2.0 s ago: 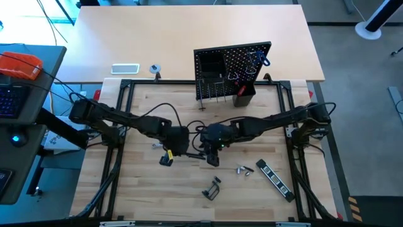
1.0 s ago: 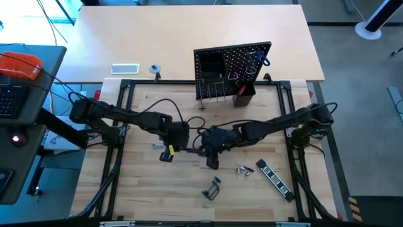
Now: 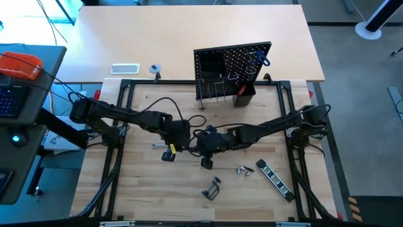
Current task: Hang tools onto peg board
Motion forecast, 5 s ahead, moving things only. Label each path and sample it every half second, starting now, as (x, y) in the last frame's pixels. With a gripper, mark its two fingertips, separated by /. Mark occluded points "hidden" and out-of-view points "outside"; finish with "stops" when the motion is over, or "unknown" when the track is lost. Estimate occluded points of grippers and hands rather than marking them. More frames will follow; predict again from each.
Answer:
black pliers: (193, 149) (193, 149) (195, 147) (194, 137) (204, 126) (203, 126) (198, 129) (192, 131) (188, 125) stops
robot's left gripper: (181, 151)/(181, 151) (182, 150)/(182, 151) (183, 145)/(181, 151) (179, 123)/(177, 131) (177, 113)/(176, 122) (178, 109)/(179, 118) (188, 110)/(188, 119) (192, 113)/(191, 123) (196, 115)/(194, 126) (197, 120)/(195, 129) (196, 124)/(196, 127)
robot's right gripper: (194, 151)/(194, 148) (195, 149)/(196, 149) (200, 149)/(200, 148) (212, 139)/(212, 138) (223, 129)/(223, 128) (218, 128)/(218, 126) (210, 131)/(210, 130) (206, 133)/(206, 132) (201, 127)/(201, 125) (198, 124)/(198, 123) (197, 123)/(197, 122)

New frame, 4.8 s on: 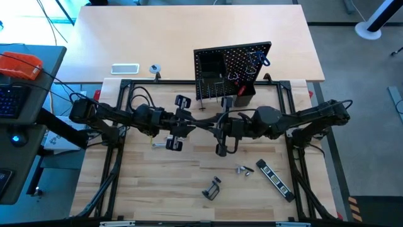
black pliers: (188, 124) (190, 123) (198, 123) (205, 123) (205, 121) (204, 120) (203, 120) (204, 121) (211, 124) (219, 124) (221, 117)
robot's left gripper: (197, 122)/(195, 127) (198, 127)/(197, 129) (207, 124)/(206, 125) (213, 124)/(213, 125) (212, 124)/(212, 125) (212, 124)/(211, 126) (211, 125)/(211, 126) (212, 125)/(211, 126) (215, 124)/(215, 126) (224, 128)/(224, 129) (221, 119)/(221, 120)
robot's right gripper: (197, 123)/(198, 121) (197, 123)/(197, 119) (210, 123)/(211, 119) (220, 126)/(221, 122) (218, 123)/(220, 120) (216, 124)/(217, 122) (212, 126)/(213, 123) (215, 128)/(217, 122) (232, 131)/(235, 122) (242, 133)/(247, 124) (247, 135)/(251, 127)

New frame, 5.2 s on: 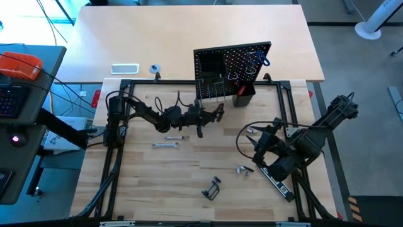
black pliers: (219, 112) (218, 108) (217, 104) (216, 102) (215, 100) (215, 98) stops
robot's left gripper: (217, 115)/(217, 116) (216, 111)/(216, 112) (216, 108)/(216, 109) (216, 107)/(216, 108) (214, 103)/(215, 104) (216, 99)/(217, 101) (215, 98)/(217, 100) (212, 99)/(215, 104) (207, 101)/(210, 107) (200, 116)/(201, 123) (200, 138)/(199, 146)
robot's right gripper: (247, 135)/(251, 127) (247, 133)/(252, 125) (247, 133)/(252, 125) (247, 133)/(252, 125) (247, 133)/(252, 125) (247, 132)/(252, 124) (247, 133)/(252, 125) (248, 133)/(253, 125) (250, 136)/(255, 128) (250, 149)/(253, 141) (242, 162)/(244, 154)

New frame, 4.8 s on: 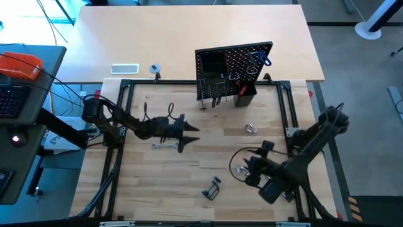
robot's left gripper: (200, 131)/(200, 139) (199, 147)/(198, 155) (197, 158)/(195, 166) stops
robot's right gripper: (244, 158)/(247, 150) (243, 170)/(245, 162) (251, 182)/(253, 174) (253, 188)/(255, 180) (250, 186)/(252, 178) (242, 183)/(243, 175) (227, 186)/(226, 178) (220, 183)/(218, 175) (218, 185)/(216, 177) (216, 185)/(213, 177) (215, 181)/(214, 180)

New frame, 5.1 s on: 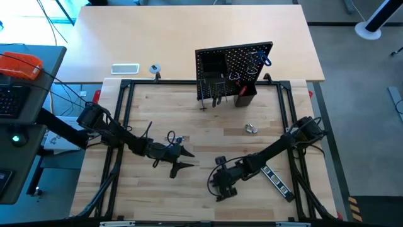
black C-clamp: (220, 190) (223, 178) (225, 169) (230, 151) (234, 133) (237, 113) (240, 99) (241, 92) (238, 90) stops
robot's left gripper: (195, 157)/(194, 166) (194, 157)/(193, 166) (194, 157)/(193, 166) (194, 157)/(193, 165) (194, 155)/(193, 163) (194, 150)/(193, 158) stops
robot's right gripper: (215, 180)/(214, 178) (218, 168)/(218, 167) (222, 158)/(222, 157) (229, 140)/(230, 139) (240, 114)/(240, 114) (241, 98)/(241, 97) (248, 86)/(249, 86) (249, 83)/(250, 82) (246, 81)/(246, 80) stops

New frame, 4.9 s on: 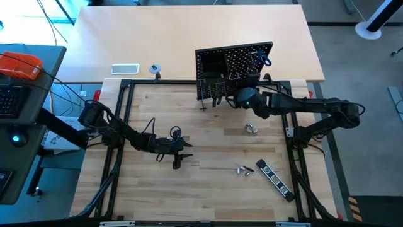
black C-clamp: (236, 89) (237, 86) (235, 85) (234, 86) (231, 87) (226, 90) (222, 92) (220, 90) (220, 87) stops
robot's right gripper: (244, 80)/(244, 79) (246, 77)/(246, 76) (246, 76)/(246, 75) (246, 76)/(246, 75) (238, 92)/(239, 91) (230, 93)/(231, 92) (228, 93)/(228, 92) (227, 92)/(228, 91) (226, 88)/(227, 87) (227, 89)/(228, 88) (227, 91)/(228, 87)

